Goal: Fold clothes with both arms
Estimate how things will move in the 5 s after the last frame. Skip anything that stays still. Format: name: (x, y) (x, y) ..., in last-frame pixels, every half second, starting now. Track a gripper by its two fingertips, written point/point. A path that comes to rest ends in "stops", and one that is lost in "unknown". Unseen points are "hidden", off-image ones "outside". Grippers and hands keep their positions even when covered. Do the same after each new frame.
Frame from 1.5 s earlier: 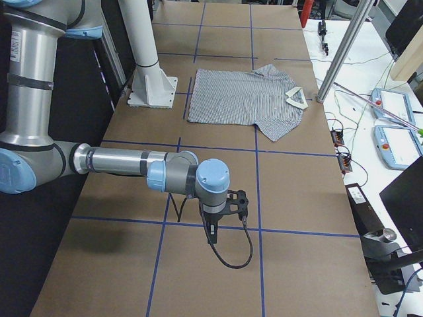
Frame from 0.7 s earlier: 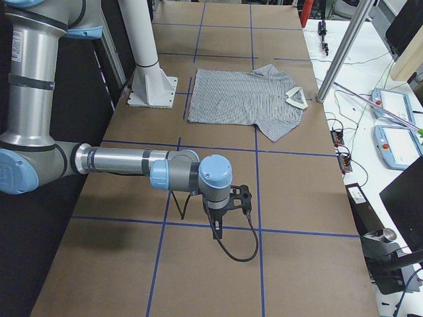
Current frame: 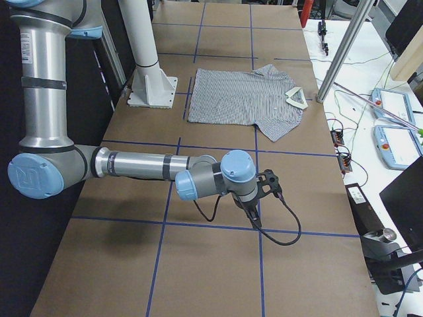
robot's right gripper: (248, 198)/(258, 220) (264, 168)/(270, 190) (273, 141)/(274, 156) (274, 130)/(274, 140) (273, 133)/(273, 142) (274, 134)/(273, 143) (273, 137)/(273, 144) (273, 138)/(273, 143) (275, 136)/(275, 136) (280, 120)/(280, 120) (275, 102)/(275, 102)

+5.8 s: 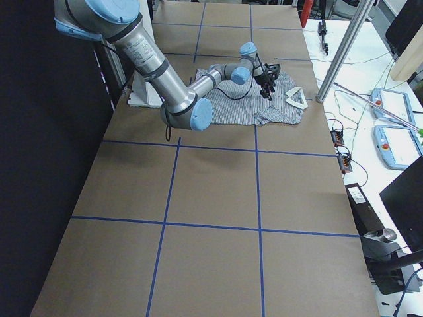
robot's left gripper: outside (261, 1)/(255, 6) (265, 21)/(262, 26) (269, 45)/(268, 50) (270, 56)/(270, 61) (270, 62)/(270, 66) (270, 63)/(270, 68) (270, 64)/(270, 68) (270, 65)/(270, 68) stops
robot's right gripper: (274, 92)/(272, 101) (278, 100)/(278, 113) (275, 126)/(280, 142) (270, 146)/(277, 165) (268, 148)/(275, 167) stops

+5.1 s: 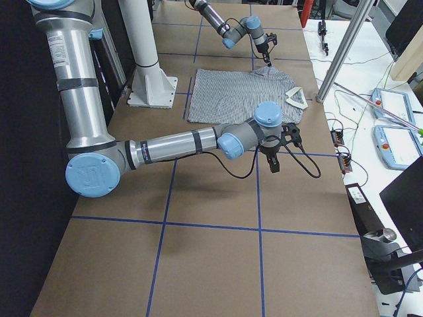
robot's left gripper: (269, 68)/(269, 68) (270, 67)/(270, 67) (272, 69)/(272, 69) (271, 79)/(271, 79) (270, 80)/(270, 83) (259, 69)/(259, 76) (236, 65)/(235, 70) (215, 67)/(213, 73) (204, 67)/(203, 72) (200, 69)/(199, 73) (199, 71)/(199, 73)
robot's right gripper: (267, 150)/(273, 169) (267, 150)/(273, 169) (267, 150)/(274, 169) (267, 150)/(274, 169) (267, 145)/(274, 164) (255, 116)/(258, 135) (225, 97)/(223, 112) (203, 101)/(199, 115) (201, 105)/(197, 117) stops

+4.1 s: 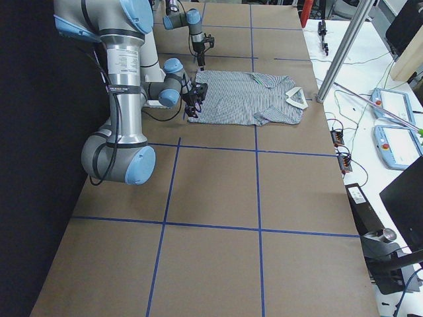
striped polo shirt: (245, 98) (245, 98) (245, 98) (245, 98) (245, 98) (245, 98) (245, 98) (245, 98) (242, 96) (239, 95) (236, 94)
robot's left gripper: (203, 67)/(202, 72) (200, 69)/(199, 73) (199, 71)/(199, 73) (199, 72)/(199, 72) (199, 72)/(199, 72) (198, 72)/(198, 72) (198, 72)/(198, 72) (198, 72)/(198, 72) (196, 65)/(196, 65) (186, 38)/(186, 38) (202, 38)/(202, 38)
robot's right gripper: (201, 105)/(197, 117) (201, 105)/(196, 117) (200, 105)/(196, 118) (198, 108)/(194, 120) (195, 114)/(190, 123) (192, 117)/(189, 125) (191, 118)/(188, 124) (191, 121)/(191, 121) (194, 112)/(194, 112) (185, 81)/(185, 82) (198, 76)/(198, 76)

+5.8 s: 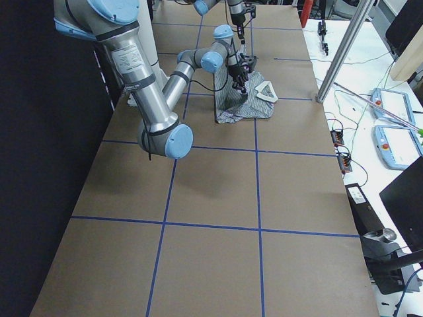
robot's left gripper: (246, 47)/(246, 47) (258, 59)/(258, 59) (258, 61)/(258, 61) (258, 62)/(258, 62) (258, 61)/(257, 63) (254, 55)/(252, 62) (230, 62)/(229, 67) (220, 69)/(220, 73) stops
robot's right gripper: (247, 94)/(247, 94) (260, 108)/(260, 108) (265, 112)/(265, 112) (268, 113)/(268, 113) (269, 115)/(269, 116) (270, 107)/(268, 115) (264, 104)/(263, 117) stops

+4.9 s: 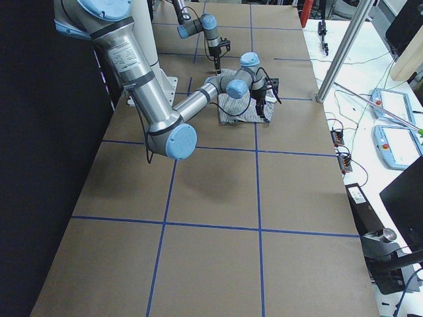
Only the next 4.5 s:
striped polo shirt: (246, 96) (246, 94) (246, 92) (251, 87) (263, 80) (266, 79) stops
robot's left gripper: (219, 71)/(219, 75) (217, 74)/(217, 75) (226, 70)/(226, 70) (252, 59)/(252, 59) (279, 58)/(279, 59) (284, 52)/(283, 57) (284, 46)/(281, 55) stops
robot's right gripper: (264, 105)/(263, 117) (264, 105)/(263, 118) (264, 106)/(263, 118) (264, 106)/(262, 118) (264, 105)/(263, 117) (267, 101)/(264, 113) (274, 92)/(268, 101) (272, 89)/(267, 97) (270, 93)/(267, 99) (269, 96)/(269, 96)

